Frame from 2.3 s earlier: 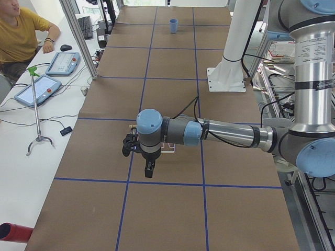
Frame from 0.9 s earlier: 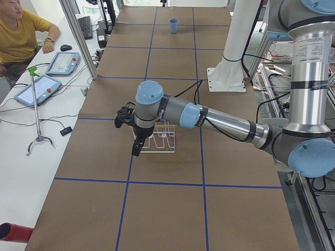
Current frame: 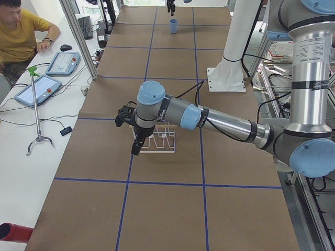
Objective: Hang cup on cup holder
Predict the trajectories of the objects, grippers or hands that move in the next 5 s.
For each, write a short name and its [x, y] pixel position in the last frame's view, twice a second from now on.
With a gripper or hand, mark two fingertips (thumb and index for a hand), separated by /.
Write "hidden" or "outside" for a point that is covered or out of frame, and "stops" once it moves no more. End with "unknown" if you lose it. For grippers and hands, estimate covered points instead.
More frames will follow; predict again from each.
light blue cup: [173, 26] [173, 26] [173, 26] [172, 25] [167, 21] [163, 17] [162, 13] [164, 7] [168, 5] [172, 7] [174, 10]
robot's left gripper: [136, 153]/[144, 137] [137, 155]/[145, 138] [139, 157]/[147, 141] [139, 155]/[147, 139] [133, 133]/[142, 118] [131, 105]/[139, 91] [142, 80]/[148, 65] [162, 52]/[164, 36] [175, 39]/[174, 22] [190, 33]/[187, 18] [193, 28]/[190, 13]
robot's right gripper: [174, 19]/[171, 15] [175, 21]/[172, 18] [175, 23]/[173, 22] [172, 22]/[172, 22] [166, 17]/[166, 17] [163, 13]/[163, 13] [165, 9]/[165, 9] [167, 4]/[167, 5] [170, 4]/[170, 4] [176, 8]/[176, 9] [180, 11]/[180, 12]

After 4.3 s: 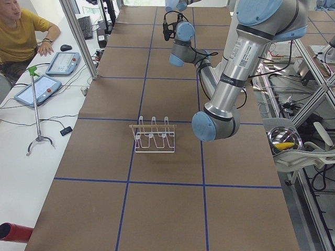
light blue cup: [171, 5] [173, 8] [175, 11] [178, 18] [180, 20] [182, 21] [182, 21] [182, 21] [181, 23] [178, 25] [176, 28]
robot's left gripper: [183, 36]/[182, 20] [194, 29]/[191, 14] [191, 27]/[188, 12] [189, 26]/[186, 12] [191, 27]/[187, 13] [192, 27]/[188, 13] [191, 25]/[189, 14] [191, 25]/[189, 15] [192, 24]/[189, 13] [187, 25]/[185, 14] [178, 33]/[176, 22]
robot's right gripper: [173, 6]/[173, 7] [178, 10]/[177, 10] [184, 15]/[183, 16] [188, 20]/[188, 21] [189, 20]/[189, 21] [190, 23]/[190, 23] [191, 23]/[191, 24] [191, 21]/[190, 24] [191, 15]/[186, 27] [185, 15]/[181, 26] [170, 18]/[169, 24]

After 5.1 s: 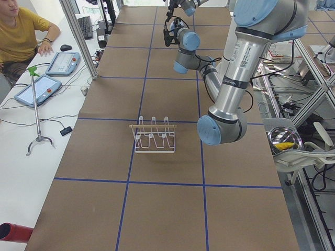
light blue cup: [175, 28] [167, 43] [158, 59] [147, 74] [140, 86] [137, 97] [135, 106] [137, 109] [139, 113] [140, 116] [141, 119]
robot's left gripper: [175, 37]/[174, 25] [169, 45]/[169, 34] [158, 59]/[160, 50] [147, 71]/[150, 64] [134, 83]/[138, 76] [130, 96]/[135, 88] [129, 104]/[135, 96] [127, 110]/[132, 101] [135, 110]/[139, 101] [136, 114]/[141, 105] [136, 119]/[141, 110]
robot's right gripper: [167, 16]/[167, 21] [162, 13]/[163, 14] [163, 12]/[163, 9] [167, 8]/[165, 3] stops

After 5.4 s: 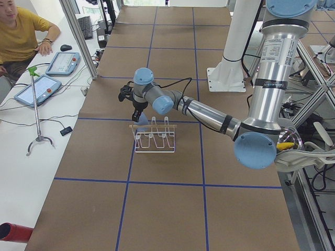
hand on the left: [7, 70]/[5, 74] [9, 73]/[7, 78] [12, 76]/[9, 81] [14, 78]/[11, 83] [16, 79]/[13, 85] [13, 77]/[11, 82] [10, 75]/[8, 80] [8, 74]/[6, 78] [11, 76]/[9, 81] [24, 63]/[23, 70] [28, 64]/[29, 68]
robot's left gripper: [137, 121]/[141, 112] [138, 123]/[142, 115] [137, 126]/[142, 116] [134, 126]/[140, 113] [124, 133]/[133, 120] [119, 161]/[129, 146] [124, 184]/[134, 167] [134, 189]/[143, 171] [139, 188]/[148, 170] stops

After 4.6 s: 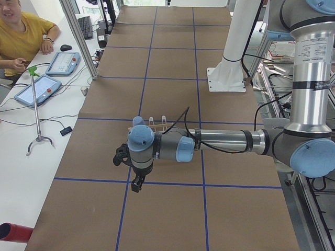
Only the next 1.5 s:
hand on the left: [26, 61]/[25, 68] [28, 64]/[30, 68] [30, 67]/[34, 68] [31, 69]/[37, 68]

